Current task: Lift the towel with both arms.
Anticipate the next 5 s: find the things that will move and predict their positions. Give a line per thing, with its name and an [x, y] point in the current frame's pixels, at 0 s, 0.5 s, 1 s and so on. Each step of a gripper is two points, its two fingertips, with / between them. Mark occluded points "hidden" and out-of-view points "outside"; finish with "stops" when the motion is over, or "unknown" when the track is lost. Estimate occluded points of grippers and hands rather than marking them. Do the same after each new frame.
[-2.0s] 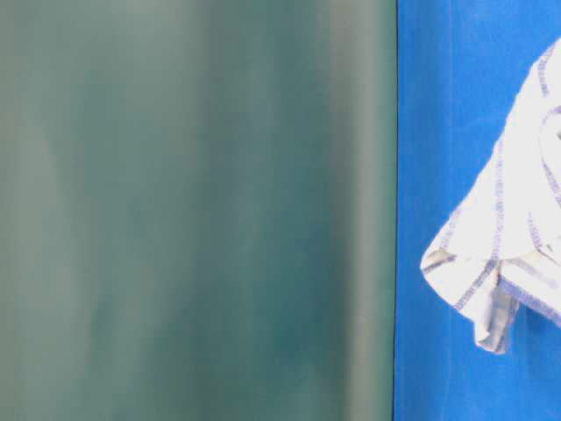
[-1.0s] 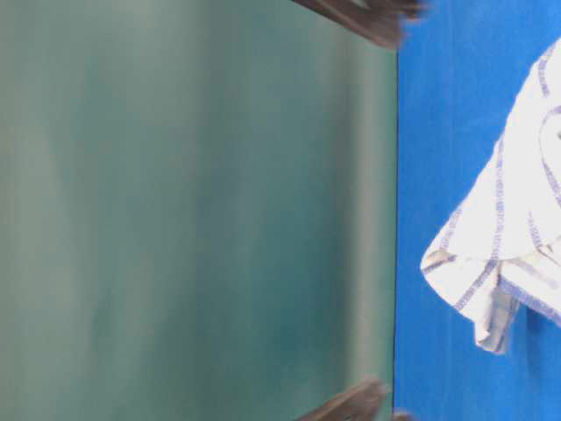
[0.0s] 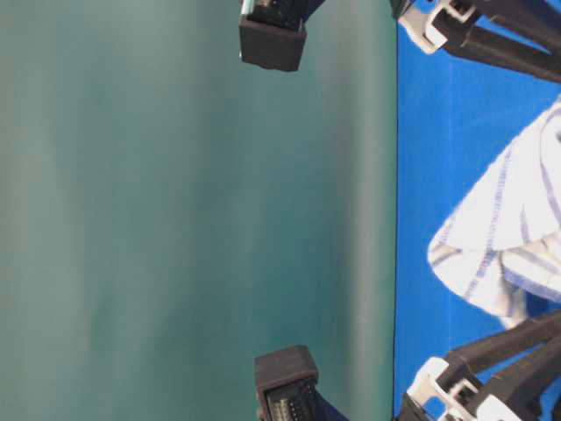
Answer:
white towel with blue stripes: [519, 228] [512, 235] [416, 232] [263, 221] [178, 212] [243, 226] [521, 198] [521, 198] [521, 198] [521, 192] [519, 191]
left gripper: [559, 318]/[559, 339] [528, 344]/[533, 353] [308, 353]/[312, 360] [123, 351]/[127, 358] [46, 348]/[50, 353] [9, 349]/[13, 353] [13, 345]/[23, 354] [215, 326]/[231, 360] [439, 310]/[492, 336] [515, 306]/[550, 338] [535, 314]/[559, 327]
right gripper: [559, 77]/[559, 58] [550, 82]/[558, 75] [312, 97]/[318, 90] [118, 103]/[123, 96] [18, 92]/[20, 84] [0, 113]/[0, 101] [12, 120]/[7, 120] [196, 84]/[202, 63] [421, 57]/[461, 31] [517, 53]/[545, 20] [552, 50]/[559, 37]

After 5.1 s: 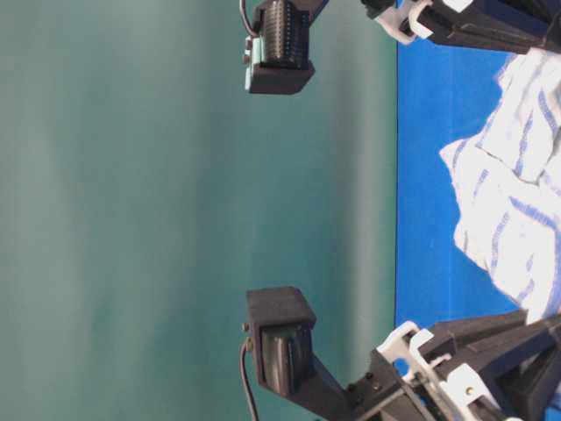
white towel with blue stripes: [519, 191] [375, 222] [232, 252] [137, 271] [125, 274] [491, 282] [491, 282] [492, 282] [496, 282] [496, 282] [461, 282]
left gripper: [536, 316]/[559, 324] [355, 330]/[372, 337] [174, 344]/[183, 351] [54, 352]/[60, 360] [25, 354]/[32, 362] [29, 350]/[37, 358] [197, 365]/[208, 380] [386, 379]/[424, 399] [477, 375]/[537, 392] [494, 380]/[537, 391] [458, 383]/[472, 387]
right gripper: [556, 49]/[559, 42] [367, 90]/[372, 83] [178, 131]/[183, 125] [54, 157]/[59, 150] [23, 160]/[29, 153] [20, 165]/[40, 150] [163, 155]/[170, 149] [384, 162]/[401, 158] [502, 169]/[532, 168] [514, 172]/[539, 170] [465, 168]/[474, 163]

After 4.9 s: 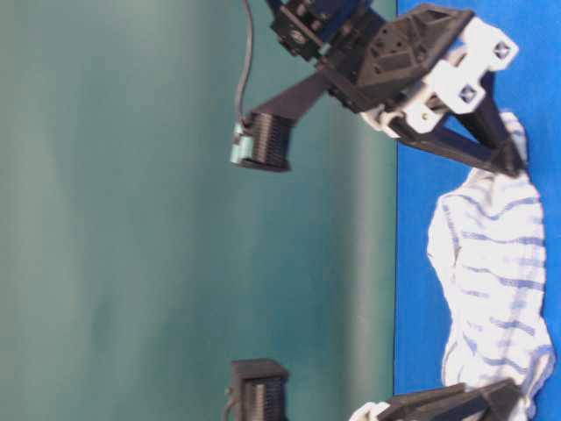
white towel with blue stripes: [493, 281] [351, 287] [212, 288] [104, 272] [148, 264] [335, 254] [500, 247] [500, 247] [500, 247] [498, 242] [473, 261]
left gripper: [501, 387]/[517, 390] [302, 372]/[313, 377] [144, 360]/[150, 366] outside outside outside [114, 309]/[127, 318] [306, 310]/[325, 326] [497, 311]/[523, 335] [532, 301]/[559, 312] [464, 340]/[474, 346]
right gripper: [511, 173]/[521, 168] [302, 151]/[309, 145] [135, 133]/[141, 127] outside outside outside [92, 94]/[110, 89] [275, 93]/[303, 89] [458, 92]/[495, 89] [506, 101]/[528, 96] [452, 112]/[461, 107]

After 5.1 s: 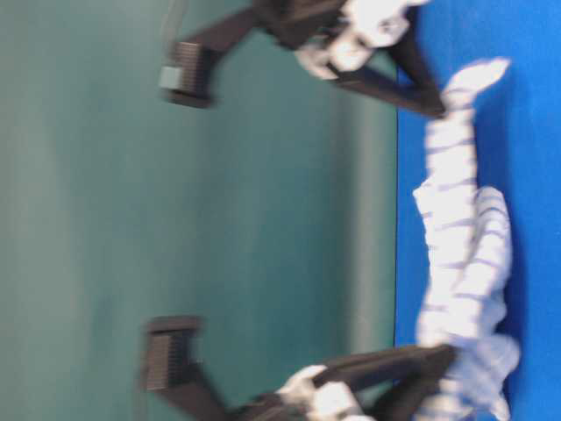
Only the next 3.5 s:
white towel with blue stripes: [466, 267] [327, 267] [147, 246] [123, 235] [288, 233] [455, 232] [493, 232] [493, 232]
left gripper: [448, 350]/[453, 355] [170, 349]/[176, 354] outside outside outside [0, 344]/[4, 351] [115, 346]/[128, 354] [264, 349]/[289, 357]
right gripper: [438, 114]/[444, 109] [188, 116]/[194, 110] outside outside outside [3, 121]/[9, 116] [116, 114]/[127, 108] [262, 106]/[279, 99]

